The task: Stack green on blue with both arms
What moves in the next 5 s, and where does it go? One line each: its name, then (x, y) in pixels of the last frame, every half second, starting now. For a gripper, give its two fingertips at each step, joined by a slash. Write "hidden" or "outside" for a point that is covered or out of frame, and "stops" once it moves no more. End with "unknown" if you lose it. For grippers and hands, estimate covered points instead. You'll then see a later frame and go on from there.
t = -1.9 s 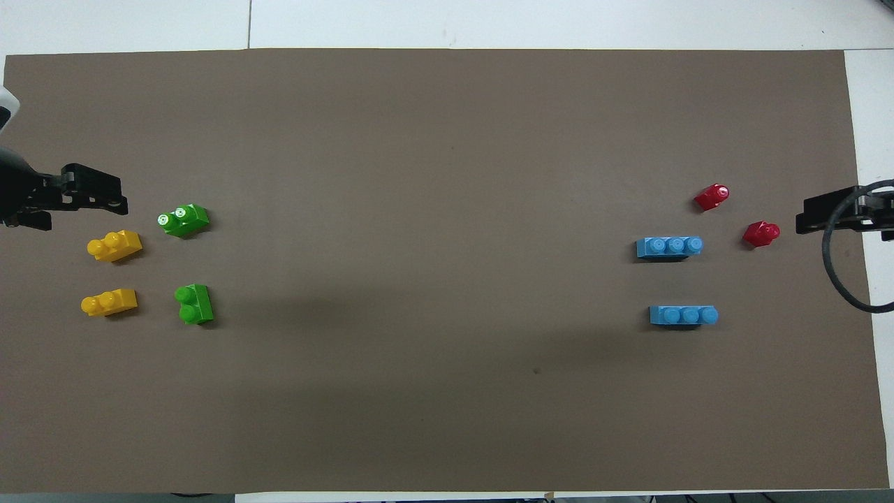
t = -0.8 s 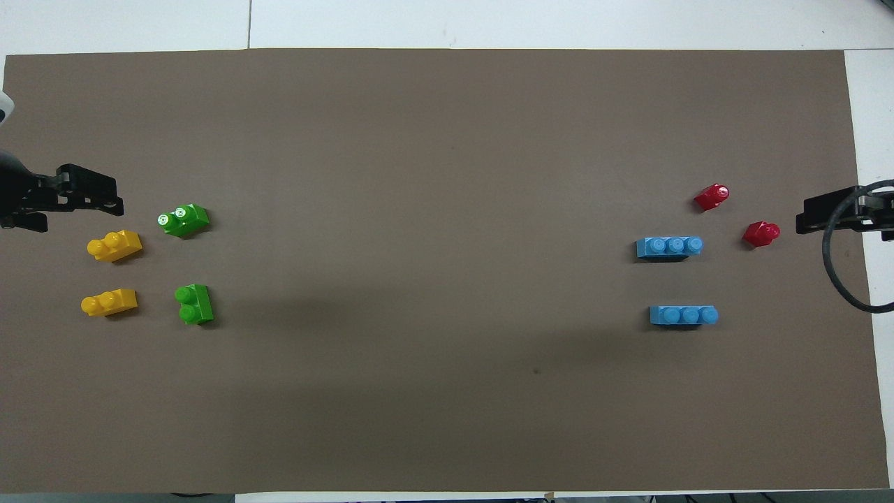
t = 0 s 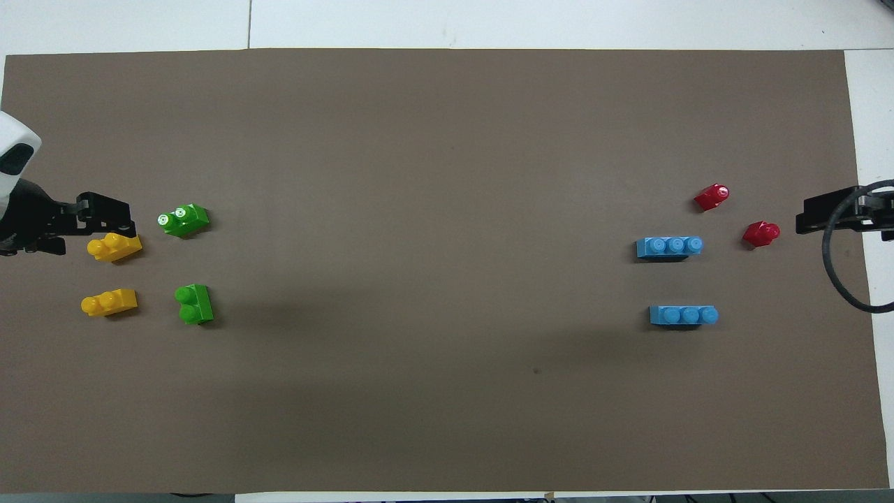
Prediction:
green two-stud brick: (194, 303) (194, 303) (194, 303) (194, 303) (194, 303) (194, 303) (194, 303) (194, 303) (194, 303) (194, 305) (175, 284)
blue three-stud brick: (669, 247) (669, 247) (669, 247) (669, 247) (669, 247) (669, 247) (669, 247) (669, 247) (669, 247) (670, 246) (661, 231)
robot's left gripper: (127, 229)/(61, 245) (161, 261)/(101, 276) (178, 275)/(120, 289) (193, 287)/(140, 302) (195, 289)/(142, 304) (199, 293)/(146, 308) (203, 298)/(151, 313) (209, 301)/(159, 315) (209, 303)/(166, 317) (200, 307)/(182, 313) (184, 283)/(166, 291)
robot's right gripper: (884, 230)/(803, 223) (884, 216)/(804, 210) (850, 218)/(780, 190) (778, 247)/(750, 186) (741, 246)/(728, 190) (709, 256)/(701, 203) (700, 273)/(691, 223) (694, 272)/(687, 223) (686, 267)/(678, 226) (681, 252)/(678, 235) (674, 242)/(673, 225)

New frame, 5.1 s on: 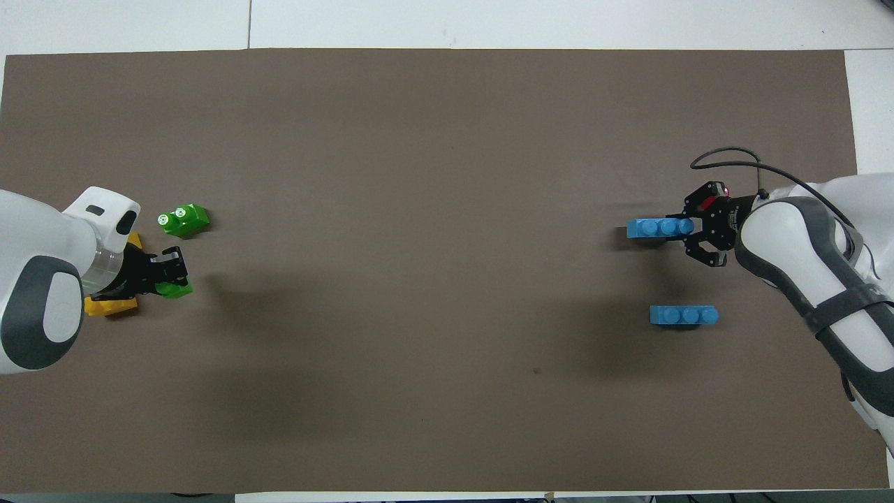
green two-stud brick: (170, 279) (176, 268) (178, 261) (218, 252) (278, 246) (329, 245) (377, 242) hidden hidden hidden hidden
blue three-stud brick: (659, 228) (560, 214) (489, 240) (452, 249) (433, 255) stops
robot's left gripper: (179, 278)/(161, 286) (185, 260)/(167, 271) (186, 250)/(170, 265) (211, 246)/(200, 264) (282, 235)/(281, 256) (332, 236)/(333, 256) (383, 230)/(386, 250) (417, 239)/(420, 258) (425, 233)/(428, 252) (426, 236)/(429, 255) (430, 243)/(432, 262)
robot's right gripper: (667, 235)/(666, 217) (570, 221)/(567, 202) (496, 253)/(496, 234) (464, 258)/(465, 240) (443, 263)/(443, 245) stops

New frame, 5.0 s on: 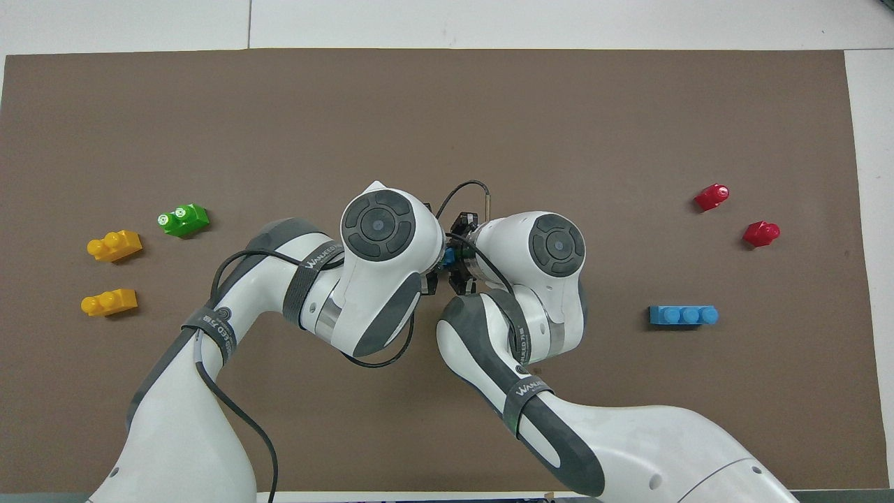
robot's left gripper: (430, 243)/(432, 262) (431, 244)/(431, 262) (427, 243)/(428, 267) (383, 210)/(388, 263) (296, 207)/(286, 263) (229, 202)/(204, 258) (162, 204)/(120, 253) (142, 201)/(93, 245) (142, 238)/(79, 270) (136, 245)/(67, 261) (133, 231)/(63, 242)
robot's right gripper: (447, 264)/(447, 246) (446, 264)/(447, 246) (447, 264)/(447, 246) (459, 268)/(462, 232) (460, 261)/(464, 219) (513, 244)/(506, 194) (647, 211)/(612, 172) (787, 208)/(720, 188) (856, 242)/(777, 232) (868, 248)/(788, 237) (880, 249)/(798, 237)

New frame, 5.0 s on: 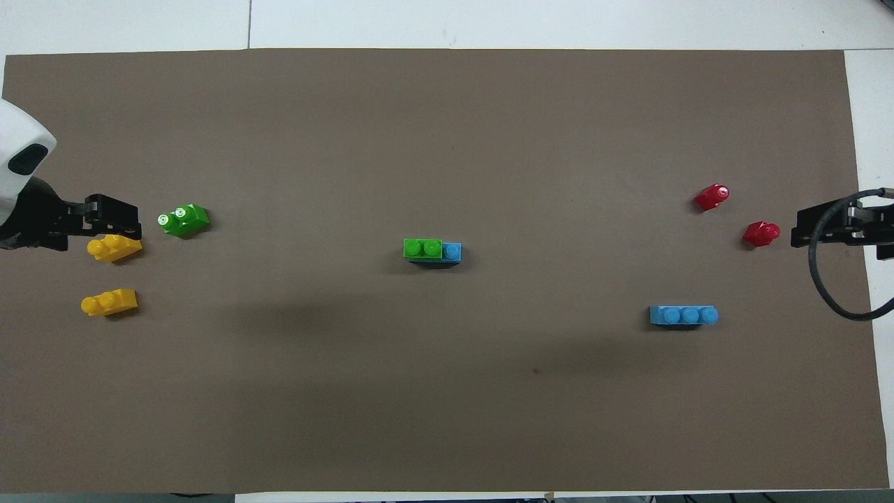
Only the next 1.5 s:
robot's left gripper: (132, 230)/(62, 241) (129, 230)/(58, 240) (120, 224)/(48, 234) (120, 221)/(47, 231)

